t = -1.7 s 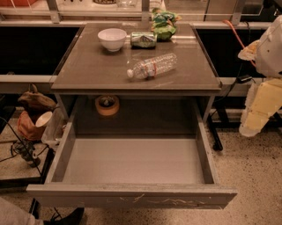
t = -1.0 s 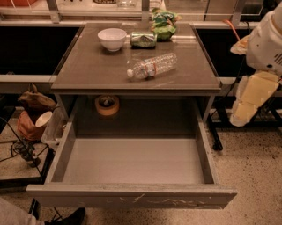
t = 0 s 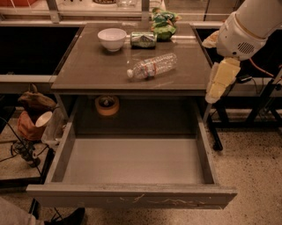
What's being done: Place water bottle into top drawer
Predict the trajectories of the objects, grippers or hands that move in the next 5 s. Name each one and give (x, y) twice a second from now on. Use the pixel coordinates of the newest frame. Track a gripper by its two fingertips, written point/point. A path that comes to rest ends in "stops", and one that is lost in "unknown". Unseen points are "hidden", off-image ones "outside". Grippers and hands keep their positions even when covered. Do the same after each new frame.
clear plastic water bottle: (153, 66) (153, 66) (153, 66) (153, 66) (153, 66) (153, 66) (152, 65) (150, 62) (149, 61) (158, 45) (167, 44)
robot gripper: (210, 101)/(203, 44) (197, 85)/(189, 31) (180, 73)/(169, 22) (172, 71)/(161, 23) (161, 75)/(149, 30) (150, 81)/(136, 40) (143, 78)/(132, 49) (136, 72)/(131, 55) (134, 69)/(130, 55) (141, 53)/(137, 36) (147, 50)/(145, 31)

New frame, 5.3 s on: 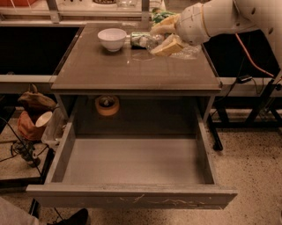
clear plastic water bottle: (171, 47) (170, 51) (168, 69) (165, 93) (160, 109) (153, 121) (146, 132) (144, 135) (139, 144) (137, 148) (138, 146)
robot gripper: (152, 53)/(151, 33) (151, 57)/(150, 37) (147, 74)/(148, 53) (143, 97)/(144, 76) (138, 113)/(139, 93) (133, 125)/(134, 106) (128, 138)/(128, 120) (126, 140)/(127, 123) (123, 149)/(123, 132) (119, 152)/(121, 138) (119, 151)/(121, 136)

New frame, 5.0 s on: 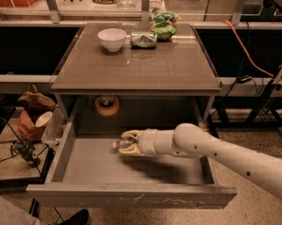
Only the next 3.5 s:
robot gripper: (119, 151)/(121, 136) (119, 152)/(123, 133) (121, 163)/(128, 125) (127, 167)/(137, 114) (140, 157)/(153, 100) (148, 149)/(164, 90) (148, 148)/(163, 88) (178, 133)/(208, 61)

